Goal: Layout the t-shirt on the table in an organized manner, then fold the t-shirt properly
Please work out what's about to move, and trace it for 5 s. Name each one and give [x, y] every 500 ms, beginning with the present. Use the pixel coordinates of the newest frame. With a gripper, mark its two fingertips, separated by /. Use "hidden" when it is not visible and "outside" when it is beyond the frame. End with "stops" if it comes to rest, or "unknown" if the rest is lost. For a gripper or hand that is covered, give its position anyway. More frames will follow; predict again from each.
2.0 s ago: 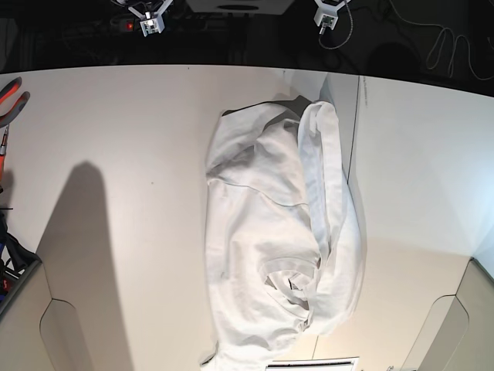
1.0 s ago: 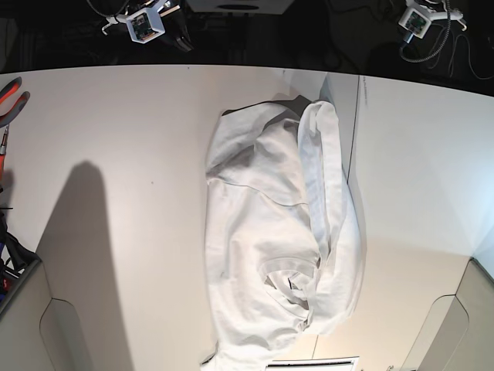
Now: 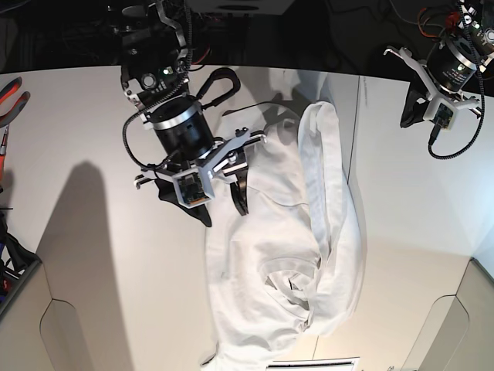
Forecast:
white t-shirt: [279, 232] [279, 232] [279, 232] [279, 232] [277, 233] [273, 235] [270, 235] [243, 219] [232, 213] stops
robot's left gripper: [402, 122]/[401, 121] [405, 127]/[395, 121] [406, 135]/[395, 129] [405, 133]/[395, 127] [405, 133]/[395, 127] [406, 149]/[396, 144] [406, 156]/[396, 151] stops
robot's right gripper: [241, 211]/[210, 221] [280, 234]/[256, 245] [320, 220]/[302, 239] [306, 212]/[293, 225] [285, 237]/[284, 238] [248, 251]/[247, 252] [216, 281]/[215, 281] [108, 213]/[106, 213] [105, 203]/[83, 205] [152, 240]/[131, 246] [144, 216]/[141, 216]

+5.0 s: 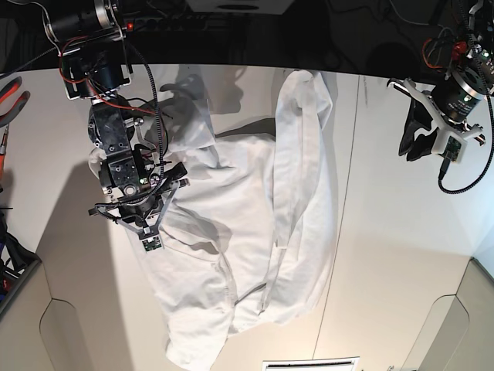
white t-shirt: [230, 212] [224, 212] [212, 204] [210, 203] [208, 202] [208, 202] [208, 202] [207, 204] [202, 210] [215, 211] [218, 207]
robot's left gripper: [409, 155]/[399, 150] [409, 158]/[399, 152] [409, 168]/[399, 163] [399, 171]/[389, 164] [369, 155]/[350, 144] [333, 143]/[314, 129] [298, 123]/[282, 103] [308, 135]/[291, 117] [318, 160]/[317, 159] [405, 221]/[404, 220] [461, 258]/[442, 251]
robot's right gripper: [144, 216]/[141, 216] [79, 243]/[76, 243] [15, 198]/outside [123, 216]/[121, 216] [144, 180]/[143, 180] [144, 172]/[144, 172] [145, 172]/[144, 172] [145, 172]/[144, 172] [145, 172]/[144, 172] [139, 171]/[138, 171] [139, 171]/[138, 171]

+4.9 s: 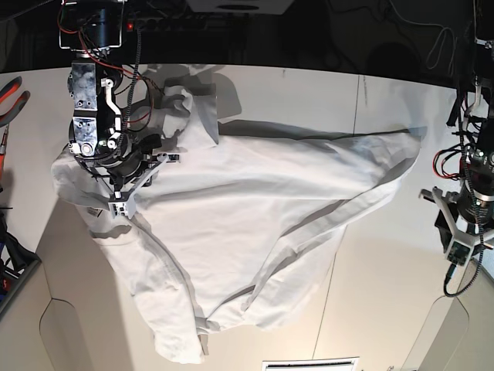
white t-shirt: [218, 207] [218, 207] [218, 207] [218, 207] [219, 208] [227, 217] [233, 225] stops
robot's left gripper: [457, 252]/[438, 244] [357, 236]/[345, 226] [301, 271]/[285, 257] [298, 282]/[283, 269] [301, 269]/[300, 268] [387, 332]/[386, 332] [414, 329]/[401, 323] [405, 309]/[394, 300] [385, 302]/[374, 294] [291, 301]/[280, 289] [322, 272]/[309, 257]

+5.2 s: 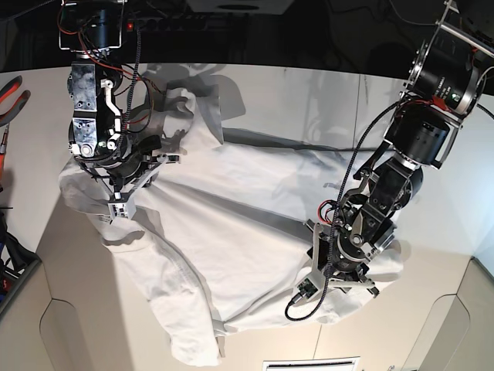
robot's left gripper: [328, 280]/[317, 269] [376, 303]/[374, 302] [425, 298]/[414, 290] [403, 306]/[392, 301] [338, 213]/[338, 213] [326, 222]/[325, 221] [356, 217]/[355, 216] [430, 243]/[429, 243] [425, 285]/[424, 285] [351, 277]/[339, 275] [352, 276]/[339, 273]
robot's right gripper: [139, 171]/[138, 171] [139, 170]/[138, 170] [139, 170]/[138, 170] [124, 213]/[123, 213] [123, 211]/[123, 211] [126, 178]/[126, 178] [136, 154]/[135, 154] [136, 154]/[135, 154] [131, 189]/[119, 190] [173, 134]/[154, 140] [219, 133]/[190, 148]

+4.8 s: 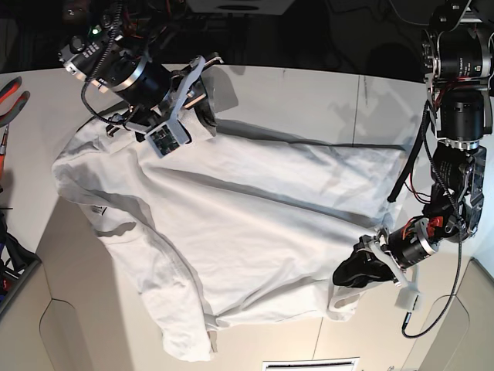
white t-shirt: [232, 218] [232, 218] [232, 218] [230, 215] [226, 211] [223, 205] stops
robot's left gripper: [352, 279]/[339, 277] [353, 275]/[340, 272] [354, 274]/[341, 270] [356, 276]/[343, 273] [356, 276]/[343, 273] [359, 276]/[346, 273] [334, 256]/[334, 256] [311, 225]/[310, 225] [335, 192]/[334, 192] [358, 185]/[357, 184] [362, 177]/[361, 176]
robot's right gripper: [209, 127]/[187, 139] [208, 127]/[179, 139] [185, 135]/[183, 136] [150, 97]/[149, 98] [93, 82]/[91, 82] [72, 44]/[52, 44] [99, 139]/[81, 139] [152, 213]/[152, 213] [167, 245]/[166, 245] [92, 252]/[92, 252] [26, 297]/[26, 297]

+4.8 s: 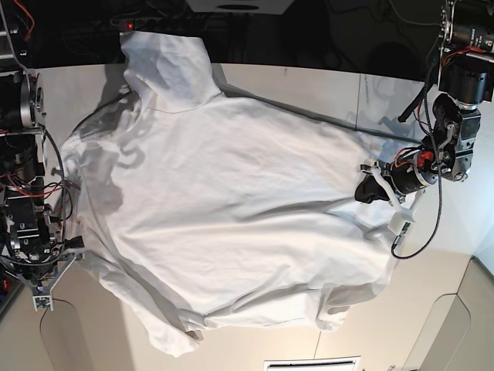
robot's left gripper: [362, 177]/[361, 177] [361, 177]/[361, 177] [360, 176]/[359, 176] [360, 176]/[359, 175] [353, 176]/[353, 175] [353, 176]/[353, 176] [353, 176]/[353, 176] [352, 179]/[352, 178] [349, 177]/[349, 177] stops
robot's right gripper: [45, 278]/[45, 278] [114, 302]/[113, 302] [124, 277]/[123, 277] [32, 288]/[31, 288] [129, 277]/[129, 277] [65, 248]/[65, 248] [24, 274]/[24, 274] [64, 246]/[64, 246] [115, 151]/[115, 151] [87, 148]/[61, 140] [126, 134]/[103, 124]

